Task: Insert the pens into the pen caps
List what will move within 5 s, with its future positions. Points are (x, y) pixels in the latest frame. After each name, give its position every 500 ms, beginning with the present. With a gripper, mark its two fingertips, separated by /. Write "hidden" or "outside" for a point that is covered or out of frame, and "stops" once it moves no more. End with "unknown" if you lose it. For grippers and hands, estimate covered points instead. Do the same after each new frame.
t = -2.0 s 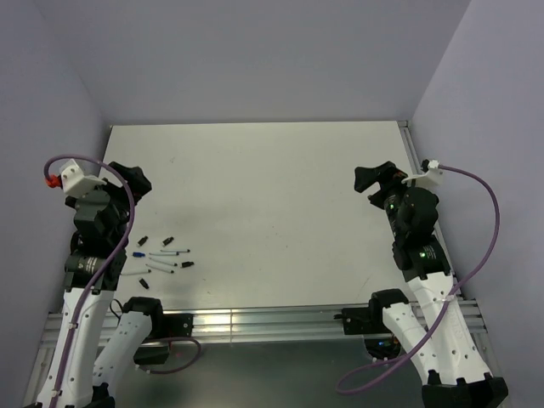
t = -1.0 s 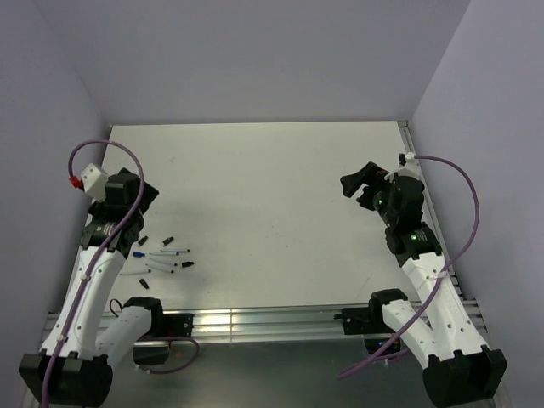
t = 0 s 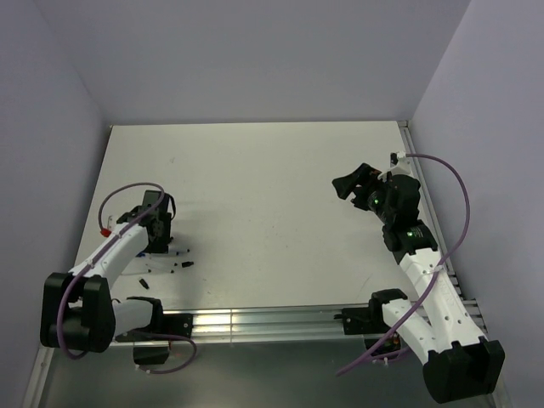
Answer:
white pen with black tip: (175, 251) (175, 251) (175, 251) (175, 251) (175, 251) (176, 250) (177, 250) (181, 243) (191, 233) (214, 210) (234, 198)
robot's left gripper: (163, 245)/(165, 225) (165, 244)/(166, 226) (164, 244)/(165, 226) (165, 246)/(168, 226) (167, 249)/(170, 229) (169, 249)/(172, 233) (173, 249)/(176, 235) (178, 244)/(180, 238) (185, 240)/(185, 239) (211, 205)/(212, 204) (234, 179)/(234, 179)
robot's right gripper: (335, 181)/(353, 188) (334, 181)/(353, 189) (334, 181)/(352, 189) (334, 181)/(352, 189) (334, 181)/(352, 189) (334, 181)/(352, 189) (334, 181)/(352, 189) (334, 182)/(352, 189) (334, 182)/(351, 190) (294, 200)/(308, 202) (263, 207)/(269, 204)

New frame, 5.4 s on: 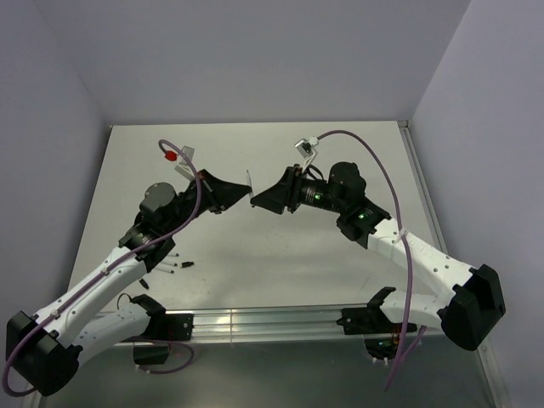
white pen with black tip: (250, 189) (255, 190) (257, 190) (258, 189) (259, 190) (259, 194) (260, 195) (261, 196) (261, 196) (263, 197) (266, 200)
robot's left gripper: (248, 186)/(248, 186) (256, 190)/(256, 190) (256, 189)/(256, 189) (256, 188)/(256, 188) (257, 188)/(257, 188) (253, 184)/(257, 184) (255, 180)/(259, 180) (257, 182)/(262, 182) (262, 183)/(262, 183) (263, 182)/(263, 182) (267, 187)/(267, 187)
robot's right gripper: (251, 200)/(258, 196) (248, 201)/(253, 198) (249, 199)/(252, 198) (249, 199)/(252, 198) (250, 204)/(251, 203) (252, 209)/(252, 208) stops

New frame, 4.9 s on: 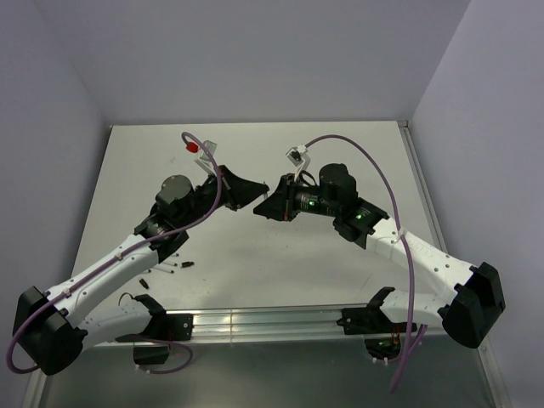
white pen with black tip: (266, 200) (266, 202) (264, 204) (266, 204) (268, 204) (274, 202) (279, 200) (280, 202) stops
robot's left gripper: (267, 186)/(267, 186) (266, 186)/(266, 186) (263, 188)/(263, 188) (259, 188)/(259, 188) (256, 188)/(259, 188) (197, 186)/(209, 173) (172, 228)/(178, 213) (169, 234)/(170, 219) stops
robot's right gripper: (253, 210)/(255, 209) (255, 209)/(256, 209) (255, 210)/(256, 210) (254, 211)/(255, 211) (255, 212)/(256, 211) (265, 209)/(266, 209) (268, 209)/(269, 208) (269, 210)/(270, 210) stops

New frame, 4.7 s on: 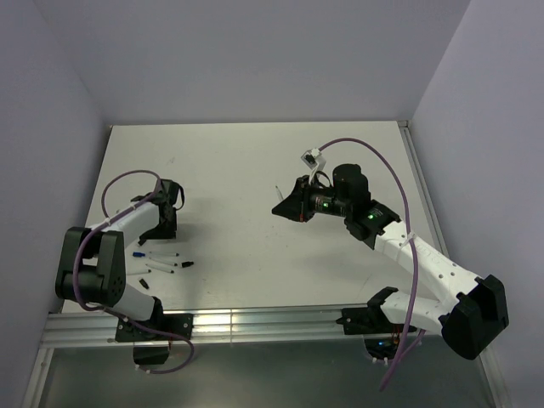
white pen with black tip: (283, 201) (284, 201) (284, 201) (284, 201) (278, 198) (255, 182) (241, 188) (228, 195) stops
black pen cap: hidden hidden (169, 225) (172, 213) (187, 167) (215, 155) (213, 159) (210, 163) (210, 166) (213, 168) (216, 170)
robot's left gripper: (169, 234)/(169, 221) (169, 230)/(169, 221) (168, 227)/(168, 219) (167, 222)/(167, 222) (185, 152)/(185, 152) (217, 157)/(217, 157) (206, 160)/(206, 160) (205, 161)/(205, 161) (208, 162)/(208, 162) (212, 164)/(212, 165) (215, 167)/(215, 167)
robot's right gripper: (273, 210)/(274, 209) (273, 210)/(274, 209) (274, 209)/(275, 208) (275, 210)/(276, 209) (270, 208)/(270, 207) (239, 189)/(240, 189) (219, 199)/(220, 199) (211, 207)/(212, 207) (210, 208)/(211, 208) (213, 206)/(214, 205) (214, 206)/(215, 205)

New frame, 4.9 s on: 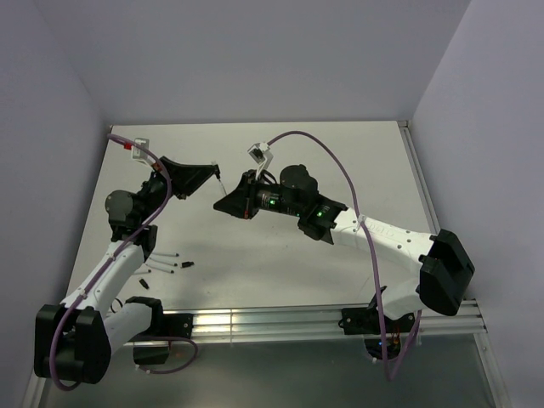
white pen with black tip: (225, 196) (225, 196) (226, 195) (226, 195) (227, 195) (228, 195) (229, 194) (233, 192) (240, 195) (244, 198) (246, 201)
black pen cap: (216, 170) (215, 169) (216, 170) (216, 170) (217, 171) (219, 172) (221, 172) (227, 173) (234, 177) (237, 180) (239, 184)
robot's left gripper: (215, 167)/(215, 167) (213, 166)/(213, 166) (213, 165)/(213, 165) (215, 167)/(215, 167) (216, 168)/(216, 168) (217, 168)/(217, 168) (220, 169)/(220, 169) (226, 170)/(226, 170) (233, 174)/(233, 174) (238, 177)/(238, 177) (240, 182)/(240, 183)
robot's right gripper: (214, 206)/(215, 205) (214, 206)/(215, 206) (214, 206)/(215, 206) (215, 206)/(217, 206) (216, 206)/(217, 205) (217, 206)/(218, 206) (218, 205)/(219, 204) (223, 200)/(224, 200) (229, 203)/(230, 202) (233, 205)/(234, 204) (234, 211)/(235, 210)

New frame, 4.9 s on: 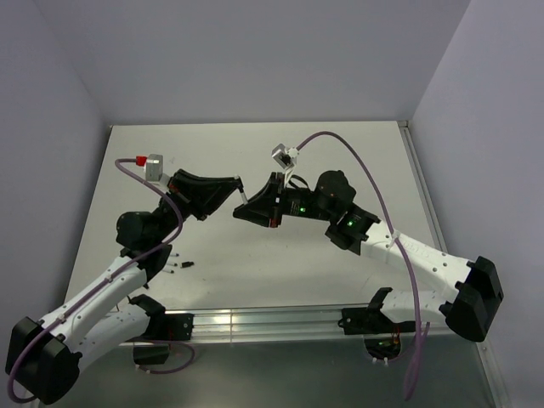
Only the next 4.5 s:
white pen with black tip: (246, 201) (252, 203) (256, 199) (259, 198) (264, 185) (264, 173) (258, 175) (254, 175) stops
black pen cap: (239, 184) (244, 187) (248, 182) (250, 182) (256, 167) (258, 154) (252, 156) hidden (249, 154) (251, 156)
robot's left gripper: (239, 182)/(239, 182) (245, 185)/(245, 186) (249, 180)/(249, 180) (250, 180)/(250, 180) (247, 189)/(254, 194) (224, 160)/(237, 170) (243, 146)/(259, 155) (243, 142)/(258, 150) (250, 147)/(257, 150) (256, 152)/(257, 153)
robot's right gripper: (234, 210)/(234, 209) (240, 214)/(240, 213) (248, 206)/(248, 204) (250, 205)/(251, 203) (253, 185)/(254, 183) (250, 182)/(251, 181) (245, 185)/(246, 183) stops

